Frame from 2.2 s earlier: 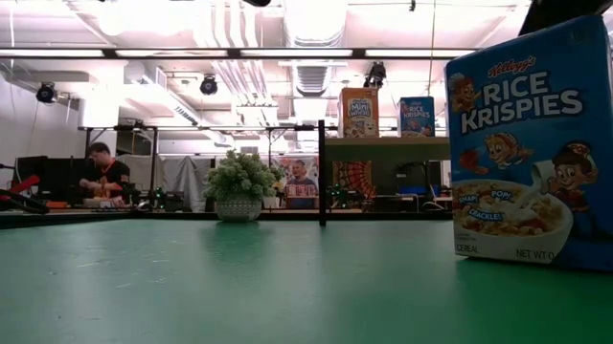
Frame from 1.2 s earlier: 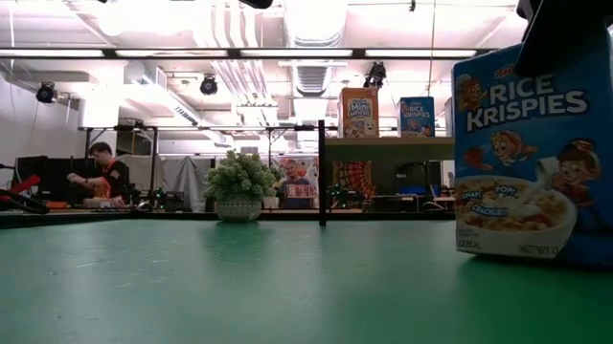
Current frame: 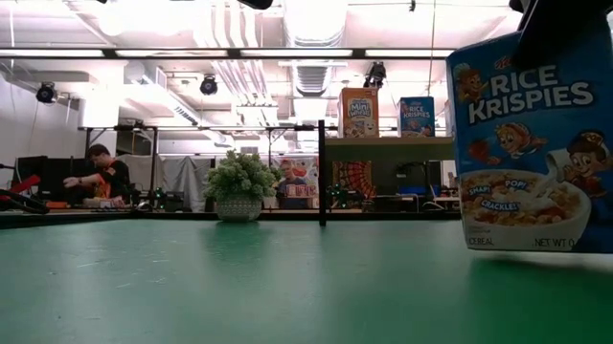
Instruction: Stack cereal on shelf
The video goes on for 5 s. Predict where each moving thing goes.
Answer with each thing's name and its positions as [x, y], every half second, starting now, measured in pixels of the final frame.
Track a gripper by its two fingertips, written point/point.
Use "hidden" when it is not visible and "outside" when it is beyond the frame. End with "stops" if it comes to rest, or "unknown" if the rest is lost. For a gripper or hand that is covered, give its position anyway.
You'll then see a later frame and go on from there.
blue Rice Krispies box: [538, 141] [540, 140] [536, 82] [441, 20] [416, 31] [417, 62] [416, 87] [413, 100] stops
robot's left gripper: outside outside outside outside outside [326, 3]/outside [323, 22]/[316, 17] [322, 26]/[314, 22] [325, 15]/[317, 13] [318, 32]/[311, 31] [315, 33]/[309, 32]
robot's right gripper: [526, 65]/[512, 80] [521, 66]/[510, 76] [518, 14]/[506, 31] outside outside/[418, 5] [416, 39]/[417, 41] [412, 67]/[413, 67] [410, 77]/[412, 77] [408, 84]/[412, 84] stops

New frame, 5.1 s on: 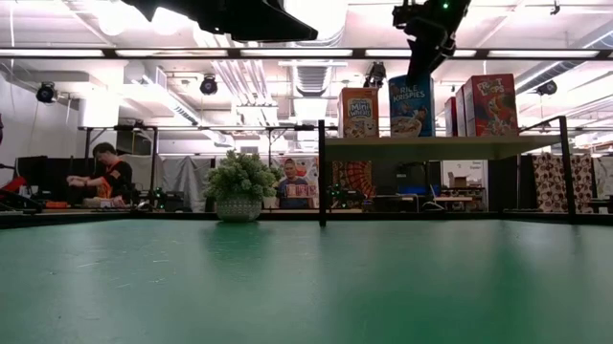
robot's left gripper: [315, 34]/[308, 33] [315, 35]/[308, 34] [313, 40]/[305, 39] [311, 45]/[303, 44] [312, 43]/[304, 42] [312, 43]/[303, 42] [311, 44]/[303, 44] [280, 27]/[269, 26] [256, 19]/[244, 17] [240, 24]/[230, 23] [229, 20]/[219, 18]
robot's right gripper: [410, 85]/[415, 86] [404, 74]/[413, 77] [387, 27]/[396, 37] [405, 37]/[408, 38] [418, 95]/[418, 95] [417, 104]/[417, 104] [409, 100]/[409, 100] [394, 95]/[394, 95] [402, 104]/[402, 104] [403, 105]/[403, 105] [398, 104]/[398, 104]

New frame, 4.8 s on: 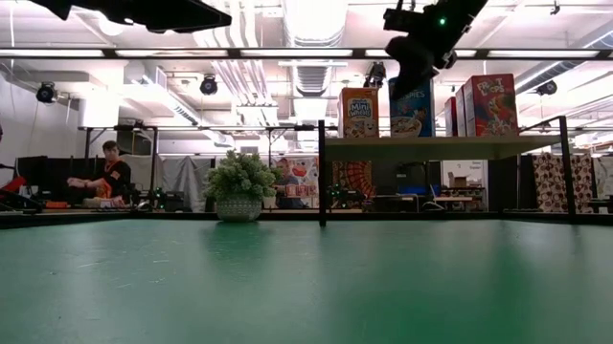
robot's right gripper: [396, 99]/[396, 99] [404, 109]/[404, 109] [401, 113]/[401, 113] [415, 118]/[415, 118] [415, 117]/[415, 117] [409, 116]/[409, 116] [415, 122]/[415, 122] [420, 124]/[420, 124] [425, 126]/[425, 126] [413, 110]/[413, 110] [417, 78]/[417, 78]

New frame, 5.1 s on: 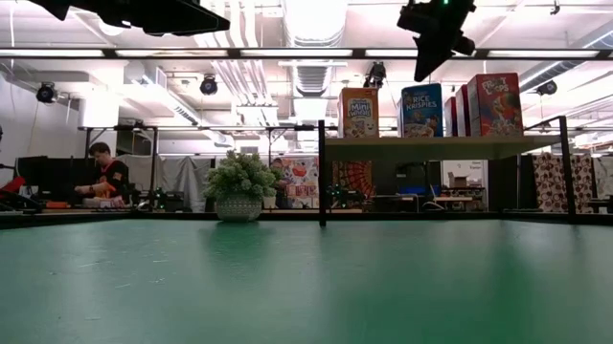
robot's left gripper: [228, 26]/[217, 24] [228, 26]/[217, 25] [228, 26]/[217, 24] [228, 26]/[217, 25] [228, 26]/[217, 25] [228, 26]/[217, 25] [229, 23]/[218, 20] [240, 42]/[241, 21] [110, 65]/[126, 43] outside outside
robot's right gripper: [417, 80]/[417, 80] [431, 89]/[431, 89] [430, 90]/[430, 90] [441, 102]/[441, 102] [429, 102]/[429, 102] [413, 99]/[413, 99] [411, 85]/[411, 85] [387, 65]/[387, 65] [385, 38]/[385, 38] [394, 44]/[394, 44] [396, 47]/[396, 47]

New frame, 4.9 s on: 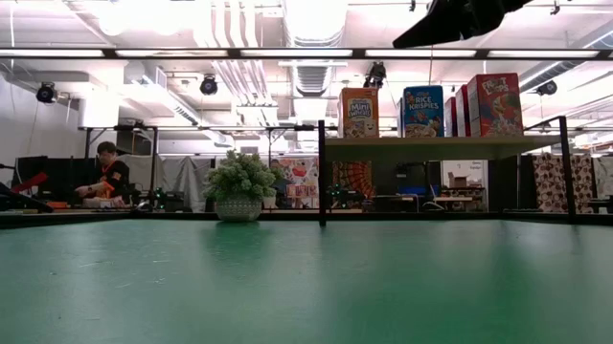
orange Mini-Wheats box: hidden hidden hidden hidden [65, 110] [200, 53] [287, 13] [313, 5] [344, 45] [360, 75] [363, 94]
robot's left gripper: outside outside outside outside [47, 80]/[52, 48] [164, 48]/[168, 9] outside outside [336, 15]/[340, 14] [342, 65]/[346, 66] [346, 76]/[351, 77]
robot's right gripper: [395, 46]/[395, 46] [397, 50]/[397, 50] [399, 53]/[399, 53] [400, 55]/[400, 55] [402, 58]/[402, 58] [402, 59]/[402, 59] [402, 59]/[402, 59] [416, 59]/[416, 59] [425, 52]/[425, 52] stops

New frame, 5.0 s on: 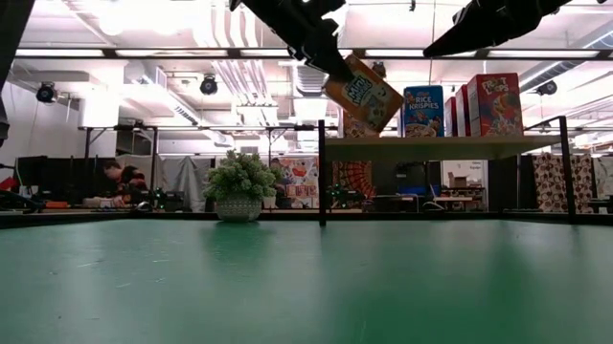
orange Mini-Wheats box: [363, 94] [364, 93] [355, 97] [344, 88] [336, 68] [356, 88] [362, 99] [366, 103] stops
robot's left gripper: [346, 76]/[351, 77] [346, 76]/[351, 76] [338, 78]/[344, 79] [328, 69]/[335, 69] [334, 47]/[340, 44] [356, 64]/[363, 62] [360, 74]/[366, 72] [365, 74]/[371, 73] [359, 58]/[364, 57] [358, 39]/[358, 36] [331, 47]/[330, 41]

